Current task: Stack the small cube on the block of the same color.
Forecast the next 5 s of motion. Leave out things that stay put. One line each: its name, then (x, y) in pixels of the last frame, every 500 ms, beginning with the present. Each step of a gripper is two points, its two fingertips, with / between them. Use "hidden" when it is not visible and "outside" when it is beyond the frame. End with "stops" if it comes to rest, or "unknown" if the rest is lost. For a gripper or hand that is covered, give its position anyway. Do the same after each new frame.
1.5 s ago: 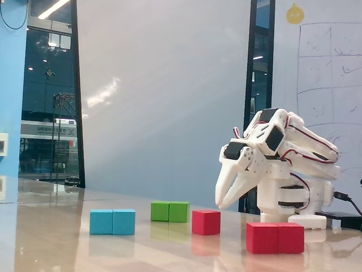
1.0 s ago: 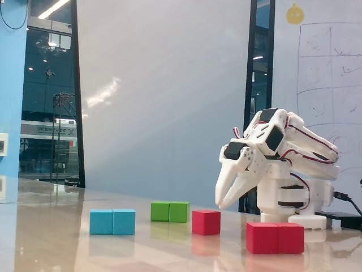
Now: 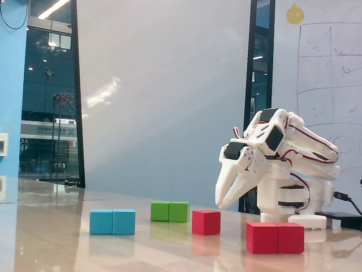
gripper: (221, 207)/(221, 207) (221, 207)/(221, 207) (221, 207)/(221, 207) (221, 199)/(221, 199) (203, 151)/(203, 151) (191, 149)/(191, 149) (215, 173)/(215, 173) (216, 176)/(216, 176) (216, 178)/(209, 178) (219, 182)/(192, 184) (219, 206)/(192, 208)

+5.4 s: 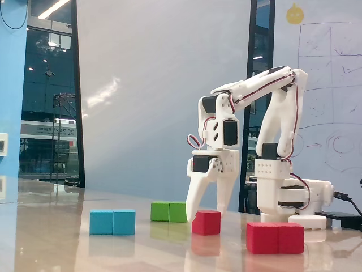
small red cube: (206, 222) (210, 222) (209, 222) (209, 213) (209, 197) (216, 175) (240, 155) (288, 146) (290, 168) (285, 196) (271, 208)
gripper: (219, 219)/(192, 223) (218, 221)/(204, 223) (217, 221)/(203, 223) (216, 221)/(202, 222) (217, 197)/(203, 198) (209, 164)/(195, 162) (241, 164)/(233, 161) (291, 151)/(295, 144) (291, 171)/(295, 167) (288, 197)/(291, 197) (272, 206)/(272, 208)

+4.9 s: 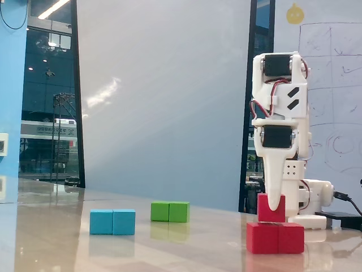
gripper: (274, 206)/(274, 208) (272, 206)/(272, 208) (272, 207)/(272, 209) (248, 205)/(241, 207) (183, 198)/(161, 198) (164, 188)/(162, 187) (193, 199)/(193, 199) (211, 209)/(211, 209) (212, 208)/(212, 208) (218, 206)/(218, 206) (222, 209)/(222, 209)

